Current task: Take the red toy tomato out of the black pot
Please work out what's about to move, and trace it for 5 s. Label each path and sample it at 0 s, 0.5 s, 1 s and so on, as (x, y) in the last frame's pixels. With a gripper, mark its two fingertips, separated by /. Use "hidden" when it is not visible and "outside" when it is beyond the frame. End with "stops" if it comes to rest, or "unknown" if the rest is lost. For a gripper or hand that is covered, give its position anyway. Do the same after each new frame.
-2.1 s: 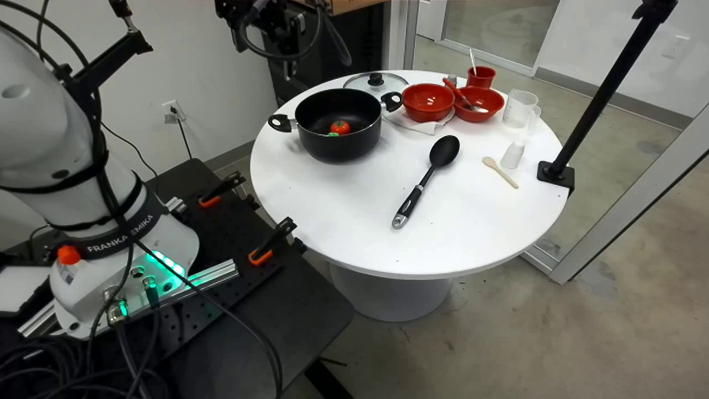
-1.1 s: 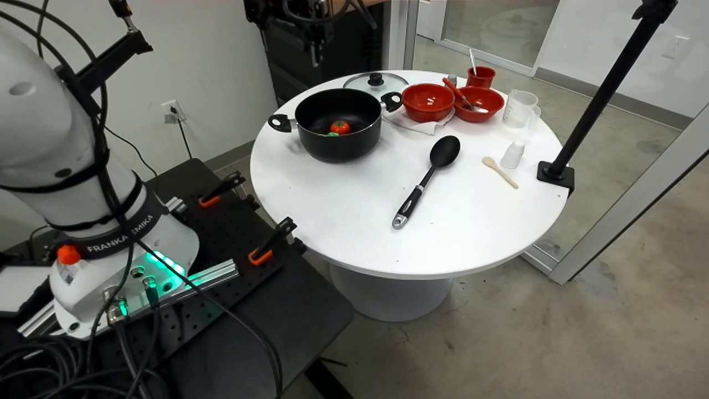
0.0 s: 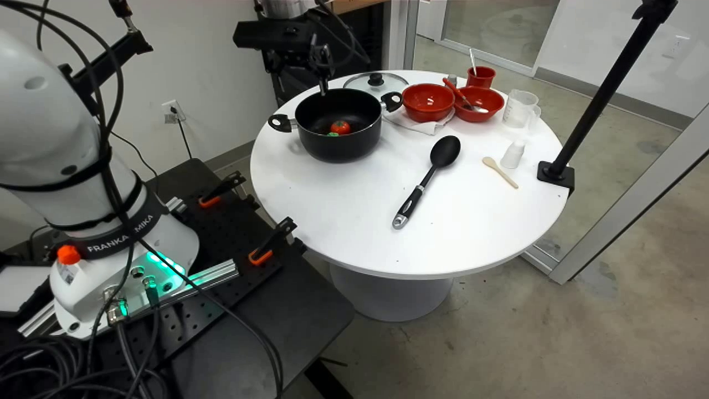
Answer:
gripper: (324, 93)/(288, 90) (325, 87)/(292, 85) (346, 97)/(314, 94) (356, 107)/(326, 102) (355, 117)/(325, 112) (354, 123)/(325, 118) (352, 128)/(324, 124) (349, 129)/(322, 127) (353, 130)/(329, 129) (353, 139)/(332, 138) (354, 134)/(328, 133)

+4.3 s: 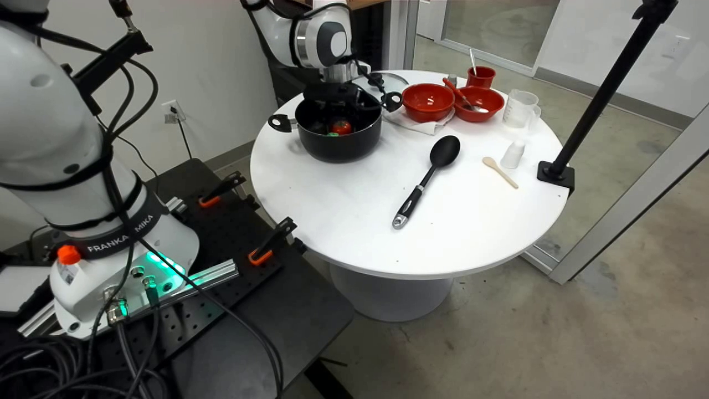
red toy tomato: (341, 129) (342, 129) (341, 122) (339, 115) (342, 97) (365, 90) (389, 103) (395, 126) (397, 141) (399, 149) (401, 155)
gripper: (355, 137)/(331, 135) (353, 136)/(329, 135) (351, 133)/(333, 133) (348, 131)/(329, 130) (352, 100)/(333, 100) (376, 94)/(356, 92) (405, 110)/(385, 104) (405, 139)/(387, 131) (407, 153)/(389, 146) (408, 161)/(390, 155) (411, 161)/(391, 153)

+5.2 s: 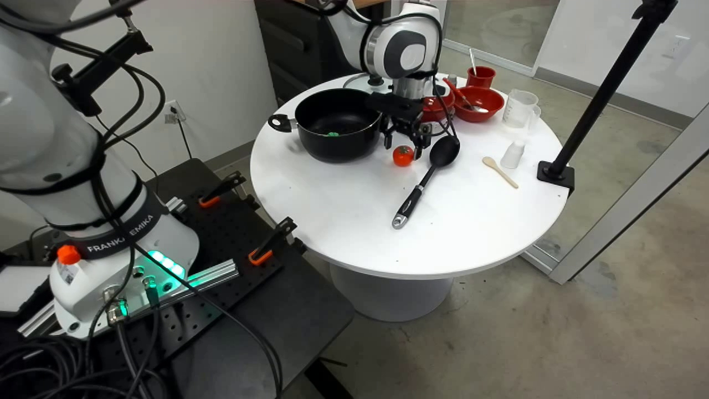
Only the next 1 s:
gripper: (414, 160)/(389, 150) (417, 146)/(390, 136) (419, 107)/(391, 98)

